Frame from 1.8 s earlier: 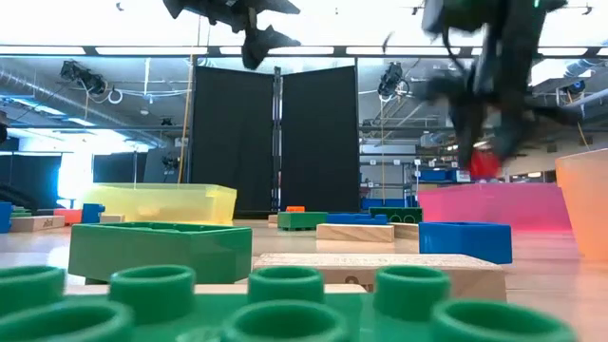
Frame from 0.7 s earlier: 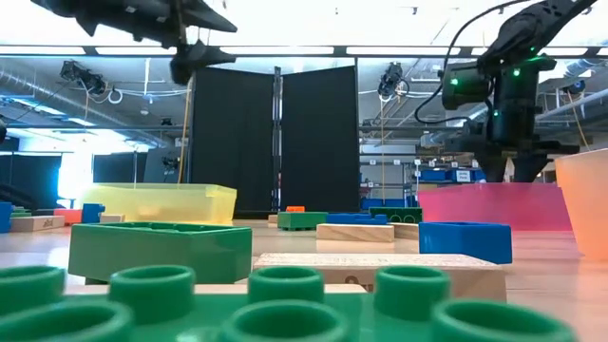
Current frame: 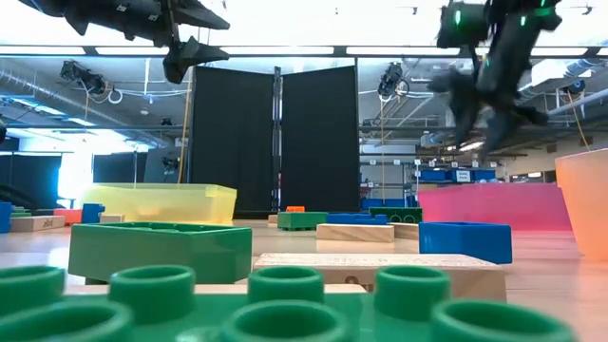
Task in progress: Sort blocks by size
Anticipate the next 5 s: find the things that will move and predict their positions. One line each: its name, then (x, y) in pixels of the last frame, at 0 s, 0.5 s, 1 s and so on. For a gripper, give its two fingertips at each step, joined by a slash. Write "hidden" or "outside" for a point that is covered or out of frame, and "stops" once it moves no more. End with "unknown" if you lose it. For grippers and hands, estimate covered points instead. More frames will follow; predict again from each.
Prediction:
wooden block: (410, 231) (410, 231) (412, 231) (408, 216) (398, 180) (390, 151) hidden hidden hidden (355, 1) (354, 3)
robot's left gripper: (229, 56)/(230, 28) (229, 56)/(230, 29) (229, 56)/(230, 28) (229, 56)/(230, 29) (229, 55)/(230, 27) (230, 56)/(232, 28) (263, 29)/outside outside outside outside outside
robot's right gripper: (459, 153)/(482, 160) (418, 120)/(442, 135) (413, 196)/(442, 204) (410, 246)/(438, 244) (410, 238)/(422, 237) (395, 131)/(406, 138) (364, 37)/(370, 49) outside/(357, 8) outside outside/(352, 2) outside/(354, 10)

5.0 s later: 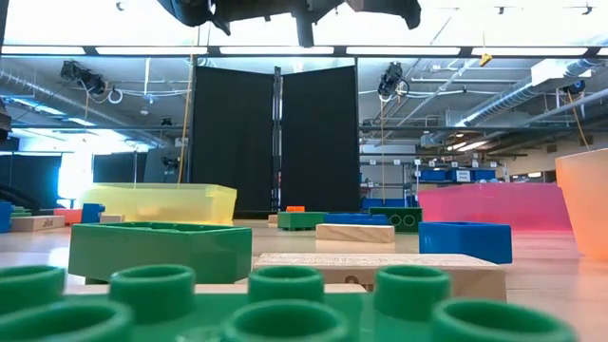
wooden block: (354, 3) (303, 66) (203, 140) (157, 179) hidden hidden hidden hidden hidden hidden hidden
robot's left gripper: outside (306, 62)/(311, 52) (207, 143)/(215, 139) (160, 184)/(170, 182) (159, 197)/(170, 196) (160, 212)/(171, 211) (166, 198)/(182, 196) (188, 138)/(201, 133) (205, 80)/(213, 68) (204, 103)/(208, 87) (204, 106)/(208, 90)
robot's right gripper: outside/(354, 10) (368, 33)/(375, 54) (363, 41)/(374, 63) (354, 29)/(366, 52) (354, 31)/(367, 53) (355, 31)/(368, 52) (357, 35)/(370, 55) (376, 60)/(390, 78) (372, 110)/(380, 124) (398, 209)/(397, 206) (403, 237)/(401, 233)

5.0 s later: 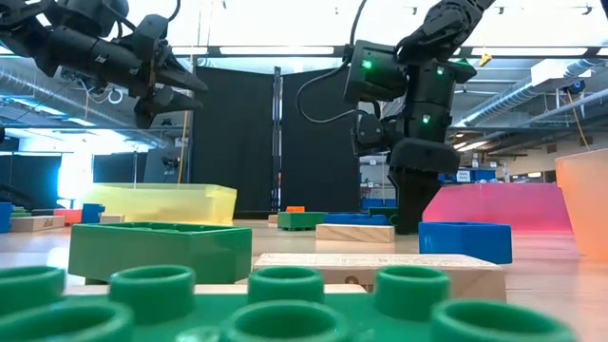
dark green brick: (395, 219) (407, 160) (532, 113) hidden hidden hidden hidden hidden hidden hidden hidden
wooden block with logo: (37, 223) (37, 223) (37, 223) (37, 223) (37, 223) (37, 223) (37, 223) (37, 223) (62, 222) (103, 223) (126, 224)
robot's left gripper: (204, 106)/(208, 90) (206, 102)/(208, 88) (205, 89)/(204, 77) (196, 78)/(192, 66) (171, 86)/(171, 76) (80, 137)/(86, 131) (27, 161)/(31, 155) (36, 179)/(45, 185) (34, 217)/(58, 227) (61, 227)/(85, 228) (113, 233)/(123, 230)
robot's right gripper: (403, 237)/(401, 233) (407, 183)/(411, 184) (514, 94)/(524, 102) outside outside outside outside outside outside outside outside

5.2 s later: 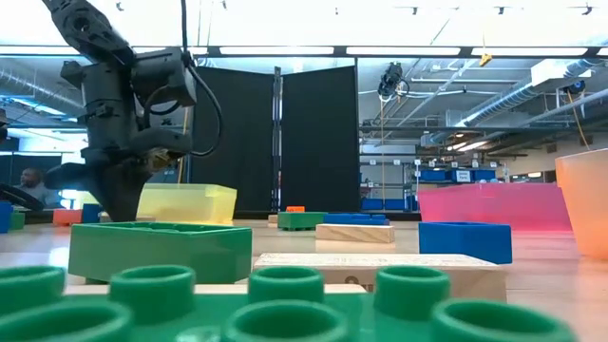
wooden block with logo: (127, 224) (127, 224) (127, 224) (128, 224) (129, 224) (132, 224) (135, 224) (138, 224) (120, 225) (110, 225) (120, 225)
robot's left gripper: (126, 231)/(128, 230) (188, 194)/(194, 186) (203, 188)/(202, 168) (153, 190)/(126, 186) (132, 218)/(98, 224) (129, 221)/(93, 221) (161, 202)/(134, 210) (150, 220)/(124, 229) (114, 223)/(73, 226) (121, 211)/(79, 216) (134, 216)/(96, 225)
robot's right gripper: outside outside (581, 27)/(587, 58) (478, 37)/(496, 64) (430, 29)/(446, 56) (432, 29)/(448, 56) (433, 29)/(448, 55) (433, 28)/(447, 55) (432, 24)/(446, 52) stops

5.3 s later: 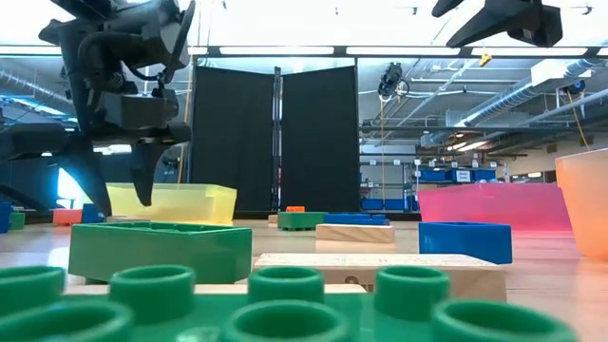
wooden block with logo: (125, 225) (120, 224) (132, 200) (158, 189) (180, 181) hidden hidden hidden hidden hidden hidden
robot's left gripper: (145, 206)/(109, 216) (136, 230)/(103, 239) (144, 200)/(131, 203) (191, 162)/(186, 164) (183, 191)/(184, 192) (179, 183)/(188, 183) (204, 118)/(214, 107) (195, 101)/(207, 78) stops
robot's right gripper: (435, 21)/(449, 49) (435, 20)/(448, 49) (431, 13)/(445, 44) (429, 10)/(444, 42) (416, 16)/(432, 46) (396, 32)/(414, 57) (343, 30)/(356, 48) (300, 57)/(313, 66) (292, 142)/(307, 143) (292, 194)/(310, 197) (290, 204)/(302, 206)

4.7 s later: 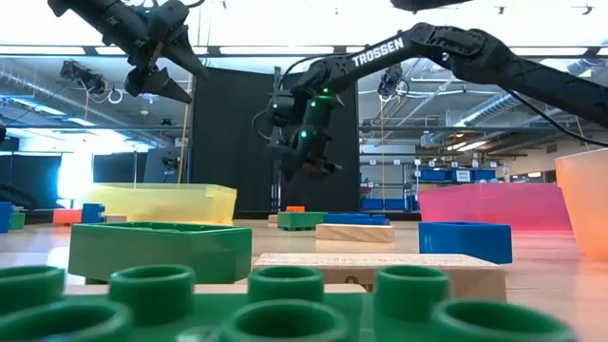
small orange brick: (295, 211) (295, 211) (295, 211) (299, 209) (304, 207) (348, 135) (424, 130) hidden hidden hidden hidden
robot's left gripper: (192, 101)/(208, 79) (192, 101)/(208, 79) (191, 102)/(208, 79) (191, 102)/(208, 79) (192, 102)/(208, 79) (192, 102)/(208, 79) (192, 101)/(208, 78) (202, 90)/(217, 65) (202, 89)/(217, 65) (200, 90)/(217, 68) (200, 89)/(216, 71)
robot's right gripper: (291, 201)/(307, 204) (294, 205)/(305, 206) (296, 217)/(305, 217) (295, 214)/(301, 214) (305, 210)/(310, 210) (330, 129)/(335, 132) (426, 121)/(433, 123) (477, 196)/(486, 197) (473, 196)/(489, 197) (453, 117)/(464, 123) (416, 64)/(416, 64)

